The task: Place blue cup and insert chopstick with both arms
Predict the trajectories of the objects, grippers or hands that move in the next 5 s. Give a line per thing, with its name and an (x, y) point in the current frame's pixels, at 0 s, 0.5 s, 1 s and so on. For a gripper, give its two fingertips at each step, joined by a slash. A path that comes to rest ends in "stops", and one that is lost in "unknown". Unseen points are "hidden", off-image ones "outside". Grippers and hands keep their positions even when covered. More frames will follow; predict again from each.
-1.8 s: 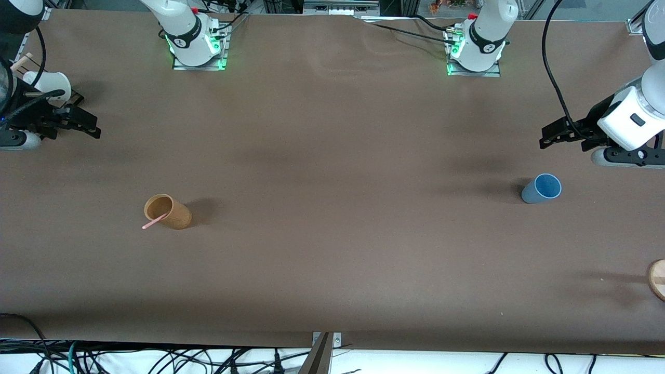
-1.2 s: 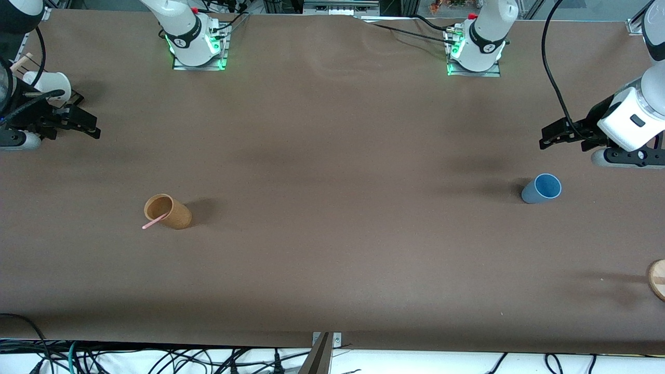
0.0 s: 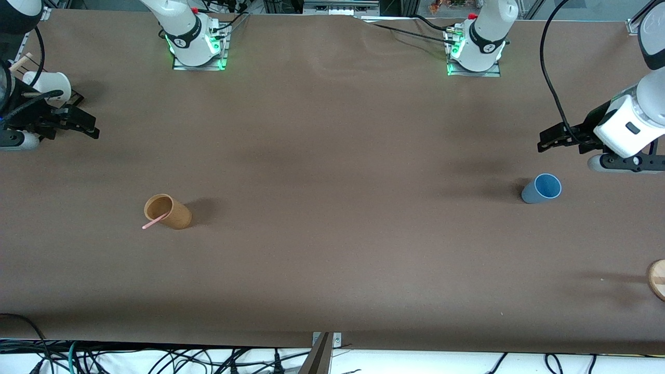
blue cup: (541, 188) (541, 188) (541, 188) (541, 188) (541, 188) (540, 187) (536, 189) (517, 191) (447, 188) hidden hidden
pink chopstick: (161, 217) (161, 217) (161, 217) (161, 217) (161, 217) (161, 217) (161, 217) (161, 217) (161, 217) (159, 216) (144, 210)
robot's left gripper: (540, 148)/(578, 149) (523, 171)/(557, 171) (509, 181)/(541, 182) (515, 183)/(545, 186) (514, 180)/(543, 183) (514, 179)/(532, 181) (525, 182)/(527, 182) (512, 188)/(513, 188) (428, 181)/(430, 181) (359, 174)/(360, 174) (334, 177)/(336, 176)
robot's right gripper: (56, 136)/(96, 135) (59, 139)/(98, 138) (50, 139)/(91, 138) (54, 140)/(94, 140) (90, 180)/(126, 178) (125, 218)/(153, 215) (140, 221)/(165, 217) (148, 219)/(160, 217) (149, 220)/(160, 219) (151, 222)/(158, 221) (153, 223)/(155, 222)

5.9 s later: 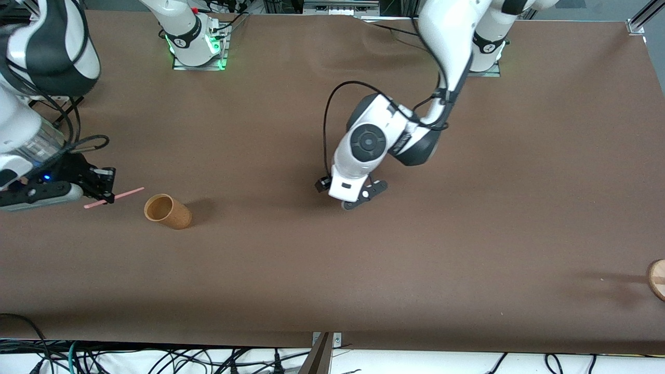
pink chopstick: (114, 197) (157, 186) (220, 171) (292, 156) (309, 164) (326, 172) (340, 179) stops
robot's left gripper: (326, 185)/(350, 172) (433, 197)/(467, 193) (528, 196)/(563, 196) (573, 161)/(613, 163) (551, 140)/(590, 144) (540, 139)/(579, 145) stops
robot's right gripper: (108, 201)/(112, 201) (140, 190)/(143, 190) (214, 174)/(217, 174) (288, 156)/(291, 158) (330, 160)/(333, 161) (333, 162)/(337, 163) (322, 156)/(349, 167) (286, 147)/(321, 159) (202, 160)/(241, 167) (103, 150)/(142, 155) (83, 143)/(120, 143)

